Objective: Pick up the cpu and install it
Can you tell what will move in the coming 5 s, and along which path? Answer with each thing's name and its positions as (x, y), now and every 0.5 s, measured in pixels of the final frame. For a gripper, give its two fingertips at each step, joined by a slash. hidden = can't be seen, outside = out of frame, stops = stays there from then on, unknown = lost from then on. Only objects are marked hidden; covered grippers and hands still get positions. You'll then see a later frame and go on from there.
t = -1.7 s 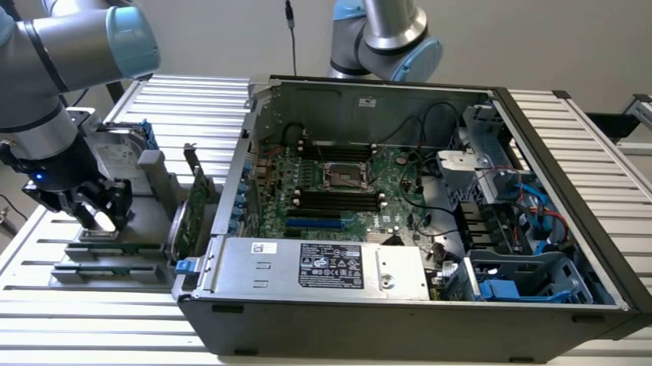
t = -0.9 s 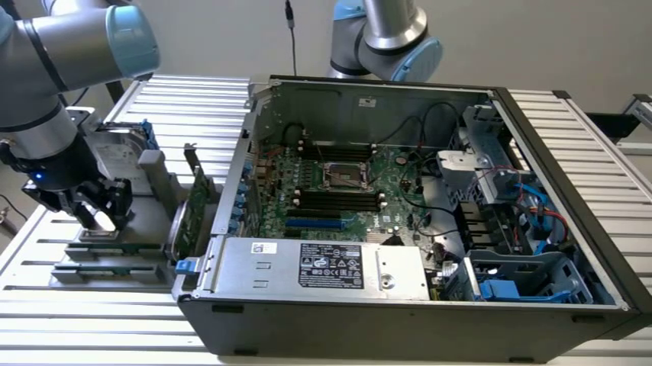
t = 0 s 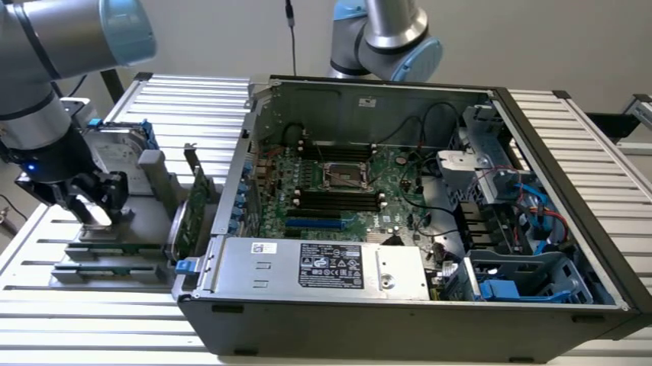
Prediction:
square silver CPU: (95, 213) (89, 205) (84, 196) (79, 187) (76, 177) (74, 167) (80, 157) (86, 146) (92, 136) (110, 134) (129, 132)
gripper: (116, 220)/(88, 219) (111, 212)/(81, 211) (105, 202)/(75, 201) (99, 192)/(68, 191) (94, 182)/(62, 181) (93, 170)/(59, 170) (95, 158)/(60, 157) (98, 144)/(61, 144) (114, 140)/(77, 140) (133, 140)/(96, 139) (151, 140)/(114, 139)

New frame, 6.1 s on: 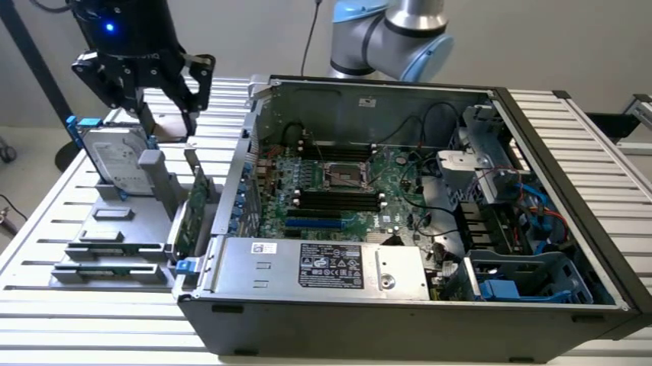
square silver CPU: (170, 127) (188, 126) (207, 125) (225, 125) (243, 126) (262, 126) (280, 127) (298, 128) (308, 127) (318, 125) (328, 124)
gripper: (192, 131)/(155, 130) (210, 129)/(174, 128) (228, 128)/(192, 128) (245, 129)/(210, 128) (263, 129)/(228, 129) (281, 129)/(246, 129) (298, 130)/(264, 130) (316, 132)/(283, 131) (331, 131)/(299, 131) (341, 129)/(311, 129) (348, 126)/(319, 126)

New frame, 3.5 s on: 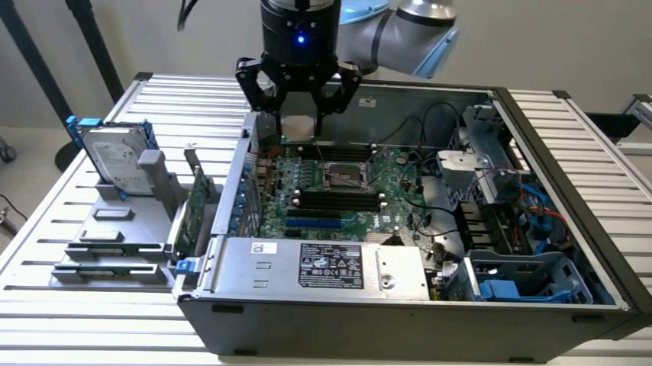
square silver CPU: (298, 128) (308, 127) (318, 125) (328, 124) (338, 122) (341, 122) (344, 123) (345, 125) (347, 128) stops
gripper: (316, 132)/(283, 131) (331, 131)/(299, 131) (341, 129)/(311, 129) (348, 126)/(319, 126) (352, 125)/(324, 124) (355, 124)/(327, 124) (357, 125)/(329, 125) (358, 127)/(331, 127) (360, 131)/(333, 130) stops

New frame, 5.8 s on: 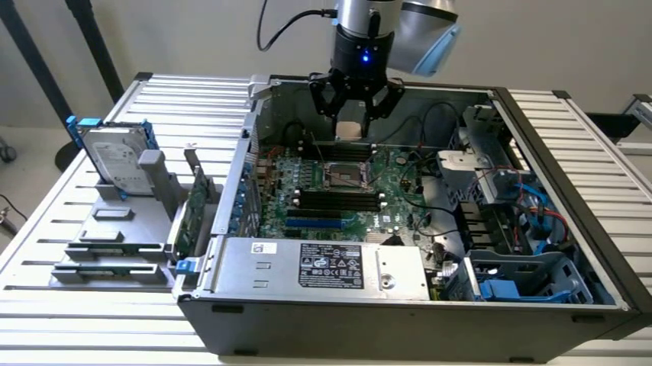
square silver CPU: (348, 131) (348, 132) (347, 133) (346, 134) (345, 135) (344, 136) (344, 137) (343, 139) stops
gripper: (362, 134)/(335, 133) (361, 135)/(335, 133) (360, 137)/(334, 134) (359, 138)/(333, 134) (358, 140)/(332, 134) (357, 141)/(332, 134) (357, 143)/(332, 134) (356, 145)/(333, 135) (356, 147)/(334, 136) stops

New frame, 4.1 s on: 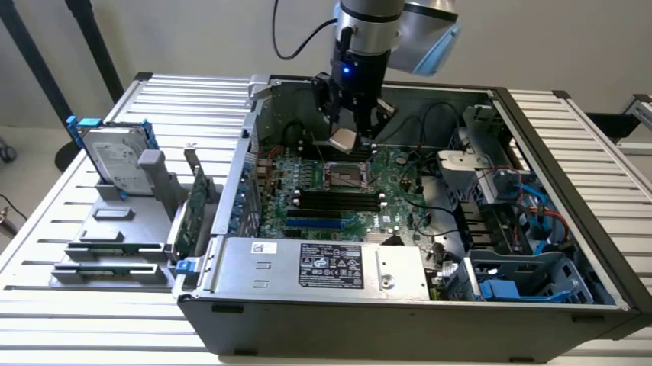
square silver CPU: (343, 141) (344, 143) (344, 144) (344, 145) (344, 147) (344, 148) (345, 150) (345, 153) (346, 154) stops
gripper: (356, 147)/(334, 136) (355, 149)/(335, 136) (355, 151)/(336, 137) (354, 153)/(337, 139) (354, 156)/(339, 140) (353, 158)/(340, 141) (353, 160)/(342, 143) (352, 162)/(343, 144) (352, 164)/(345, 146) stops

